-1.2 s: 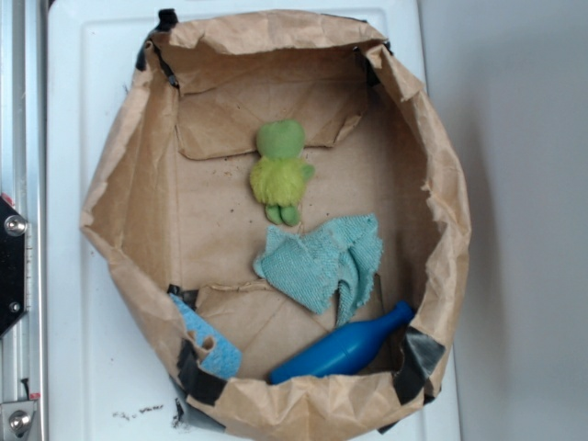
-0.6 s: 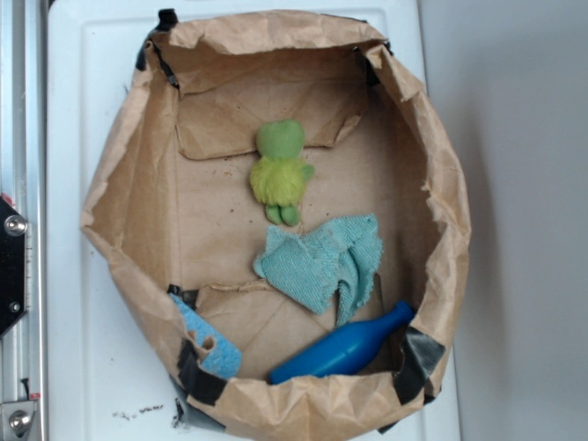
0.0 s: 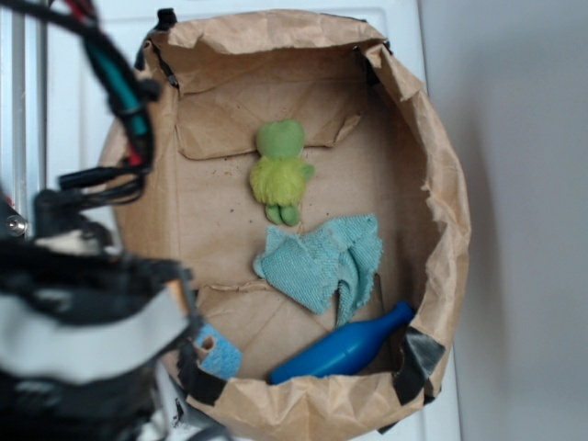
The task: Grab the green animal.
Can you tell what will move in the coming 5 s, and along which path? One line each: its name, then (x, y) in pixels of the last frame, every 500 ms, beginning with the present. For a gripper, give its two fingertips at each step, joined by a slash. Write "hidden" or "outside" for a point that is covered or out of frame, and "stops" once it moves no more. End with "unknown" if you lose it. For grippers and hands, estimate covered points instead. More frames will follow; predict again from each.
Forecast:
black robot gripper: (115, 377)/(165, 423) (230, 278)/(285, 336) (271, 239)/(328, 295) (276, 202)/(337, 254) (263, 177)/(330, 221) (248, 172)/(319, 209) (249, 166)/(323, 198) (251, 152)/(335, 172) (251, 143)/(333, 156) (251, 153)/(317, 170) (255, 168)/(307, 189)

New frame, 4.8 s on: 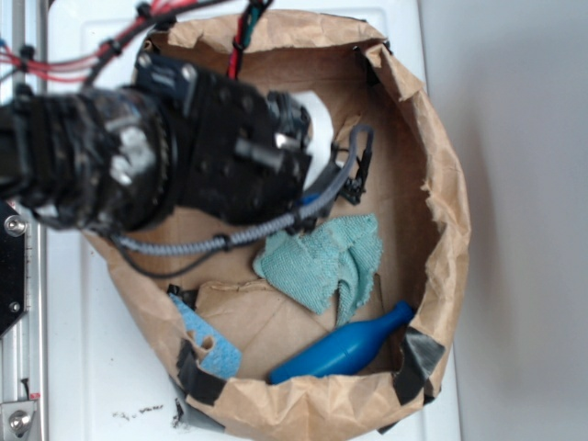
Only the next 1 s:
black robot gripper: (253, 165)/(311, 186) (257, 171)/(300, 194) (246, 179)/(279, 205)

